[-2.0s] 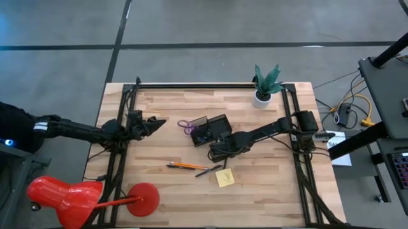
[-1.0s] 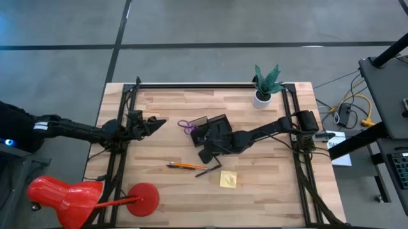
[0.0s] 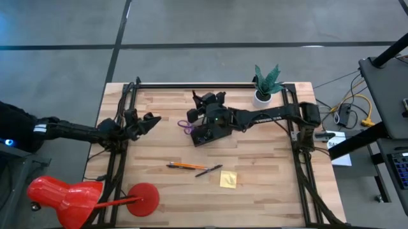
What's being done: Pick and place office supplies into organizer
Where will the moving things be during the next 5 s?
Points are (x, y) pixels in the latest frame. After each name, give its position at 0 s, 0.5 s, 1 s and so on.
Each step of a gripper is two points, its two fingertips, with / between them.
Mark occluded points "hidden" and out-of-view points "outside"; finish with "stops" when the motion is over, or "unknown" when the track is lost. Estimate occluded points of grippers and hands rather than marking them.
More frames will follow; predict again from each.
robot's right gripper: (194, 97)/(194, 97) (196, 104)/(197, 104) (202, 110)/(203, 110) (199, 117)/(201, 117) (196, 128)/(200, 126) (206, 132)/(210, 130) (215, 163)/(215, 158) (219, 170)/(217, 162) (219, 173)/(216, 166) (217, 168)/(216, 166) (214, 164)/(214, 164)

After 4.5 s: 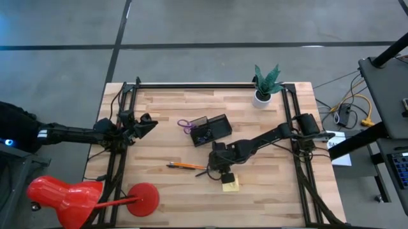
black pen: (208, 170) hidden hidden (207, 119) hidden hidden hidden hidden hidden hidden hidden
robot's right gripper: (217, 168)/(216, 166) (214, 164)/(214, 164) (214, 130)/(214, 130) (219, 113)/(219, 113) (214, 113)/(213, 113) (203, 117)/(203, 117) (209, 119)/(207, 117) (209, 141)/(208, 138) (205, 162)/(205, 159) (196, 166)/(195, 163) (194, 164)/(193, 161)

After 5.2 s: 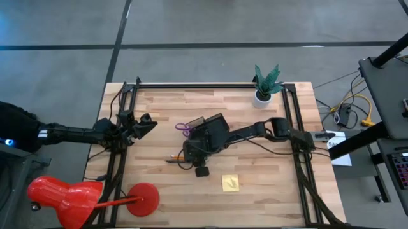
robot's left gripper: (156, 123)/(154, 125) (157, 123)/(154, 125) (157, 123)/(154, 125) (157, 123)/(154, 125) (165, 139)/(164, 141) (161, 151)/(161, 154) (166, 152)/(165, 157) (168, 151)/(167, 158) (168, 157)/(167, 164) (168, 160)/(167, 165) (169, 161)/(169, 162)

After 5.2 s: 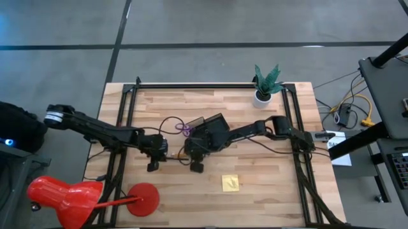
purple scissors: (187, 128) (187, 128) (187, 128) (187, 128) (187, 128) hidden (187, 128) (187, 128) (187, 126) (189, 119) (189, 114)
black pen: hidden hidden hidden hidden hidden hidden hidden (194, 125) (194, 124) (196, 118) (197, 114)
black pen: (175, 158) (177, 148) (182, 131) hidden hidden hidden (193, 125) (193, 125) (193, 124) (195, 118) (196, 114)
robot's left gripper: (169, 160)/(169, 161) (168, 153)/(168, 154) (169, 123)/(169, 124) (177, 114)/(177, 115) (186, 118)/(185, 119) (189, 117)/(187, 122) (180, 117)/(180, 123) (174, 141)/(175, 145) (184, 137)/(185, 141) (191, 128)/(193, 132) (179, 137)/(180, 141)
robot's right gripper: (191, 157)/(191, 156) (196, 145)/(196, 145) (216, 129)/(216, 129) (222, 130)/(222, 130) (224, 132)/(224, 132) (230, 133)/(230, 133) (228, 144)/(228, 144) (211, 144)/(211, 144) (210, 139)/(210, 139) (210, 135)/(210, 135) (210, 145)/(210, 145)

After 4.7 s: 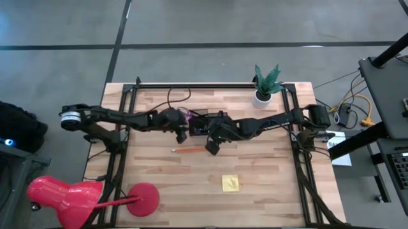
orange pencil: (190, 149) (190, 149) (190, 149) (190, 149) (190, 147) (190, 146) (190, 143) (190, 132) (191, 121) (191, 111) (192, 112)
robot's left gripper: (190, 123)/(192, 127) (173, 146)/(173, 150) (174, 146)/(174, 152) (176, 147)/(176, 153) (177, 148)/(177, 150) (177, 148)/(177, 148) (176, 143)/(176, 143) (169, 122)/(169, 122) (166, 102)/(166, 102) (176, 101)/(176, 101) (182, 105)/(181, 106)
robot's right gripper: (210, 135)/(210, 135) (210, 144)/(210, 144) (209, 149)/(210, 148) (209, 148)/(210, 146) (211, 148)/(212, 145) (212, 148)/(213, 146) (212, 144)/(213, 142) (211, 136)/(212, 134) (213, 129)/(214, 127) stops

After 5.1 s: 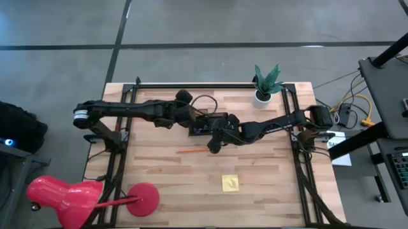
orange pencil: (194, 151) (194, 151) (194, 151) (194, 151) (194, 149) (194, 148) (195, 141) (199, 129) (203, 118) (202, 113) (196, 113)
robot's left gripper: (183, 103)/(181, 105) (170, 108)/(170, 113) (165, 126)/(166, 130) (166, 126)/(167, 131) (167, 126)/(168, 131) (167, 126)/(168, 131) (166, 124)/(168, 129) (165, 121)/(167, 126) stops
robot's right gripper: (213, 131)/(215, 129) (212, 144)/(213, 142) (209, 154)/(210, 150) (210, 153)/(210, 147) (210, 150)/(210, 147) (210, 151)/(210, 150) (209, 145)/(209, 144) (221, 129)/(221, 129) (230, 111)/(230, 110) (227, 107)/(227, 107) (212, 109)/(212, 109)

